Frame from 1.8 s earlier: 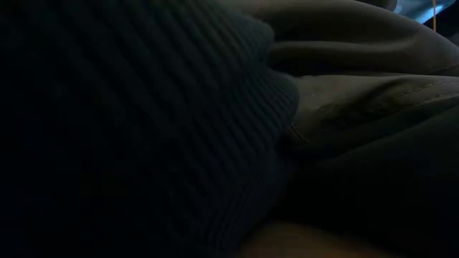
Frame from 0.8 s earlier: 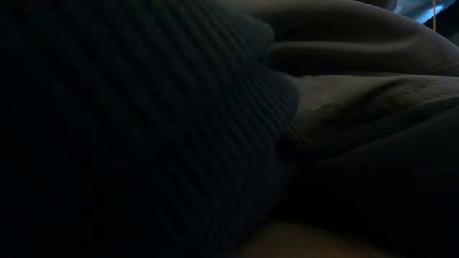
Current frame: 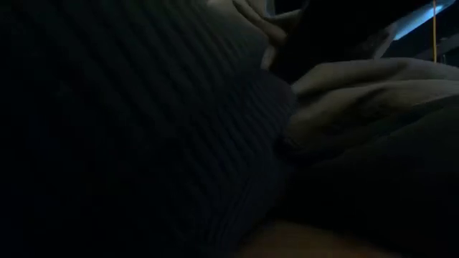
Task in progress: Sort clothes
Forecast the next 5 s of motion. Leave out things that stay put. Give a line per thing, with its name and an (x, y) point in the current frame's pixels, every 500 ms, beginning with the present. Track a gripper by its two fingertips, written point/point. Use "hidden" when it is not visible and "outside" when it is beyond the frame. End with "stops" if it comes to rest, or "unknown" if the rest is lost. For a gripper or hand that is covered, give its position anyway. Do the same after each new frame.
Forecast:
khaki trousers: (330, 70) (294, 80) (284, 70) (259, 47) (219, 24) (205, 8) (201, 27) (201, 73) hidden hidden (212, 106)
dark green ribbed garment: (190, 140) (189, 148) (189, 153) stops
right gripper: (267, 86)/(283, 95) (275, 109)/(285, 113) (271, 82)/(279, 84) outside outside outside outside (219, 56)/(245, 60) (216, 66)/(240, 73) (214, 68)/(236, 75) (223, 39)/(234, 48)

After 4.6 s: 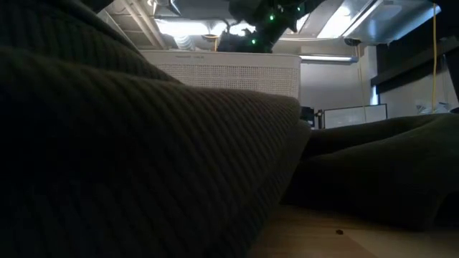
right gripper: (214, 68)/(235, 75) (226, 32)/(234, 41) outside outside (277, 93)/(293, 92) (290, 121)/(308, 124) (279, 134)/(322, 149) (246, 125)/(328, 153) (215, 114)/(322, 150) (206, 115)/(302, 150) (208, 124)/(270, 147)

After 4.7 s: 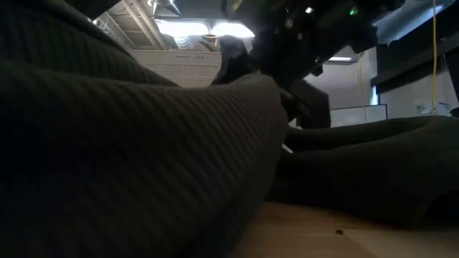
dark green ribbed garment: (186, 153) (183, 152) (180, 145) (181, 124) (189, 103) (204, 100) (184, 83) (189, 84) (206, 95) (222, 106) (221, 108)
right gripper: (204, 118)/(290, 150) (210, 129)/(257, 145) (207, 122)/(225, 128) (197, 104)/(208, 108) outside outside outside outside outside (208, 33)/(214, 35) (199, 59)/(205, 61)

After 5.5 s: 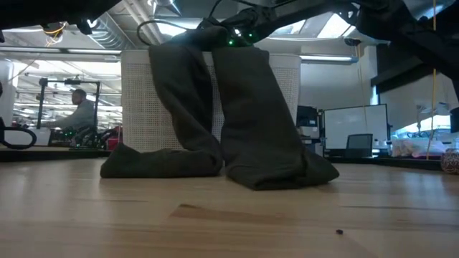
dark green ribbed garment: (219, 110) (219, 108) (219, 105) (219, 102) (218, 99) (217, 97) (217, 97) (217, 97) (217, 96) stops
left gripper: outside outside outside outside outside outside outside (201, 17)/(188, 21) (200, 10)/(188, 15) (199, 4)/(188, 10) outside
right gripper: (197, 70)/(204, 72) (196, 49)/(202, 51) (207, 26)/(214, 28) (224, 7)/(229, 9) outside outside outside outside outside outside outside

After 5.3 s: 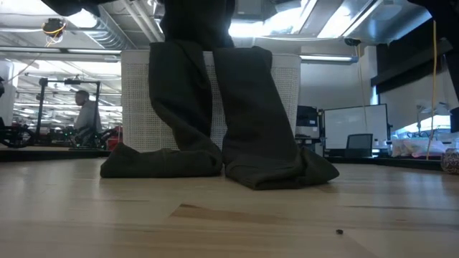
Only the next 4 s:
left gripper: outside outside outside outside (197, 7)/(188, 13) (200, 24)/(193, 28) (204, 14)/(199, 17) (211, 10)/(207, 12) outside

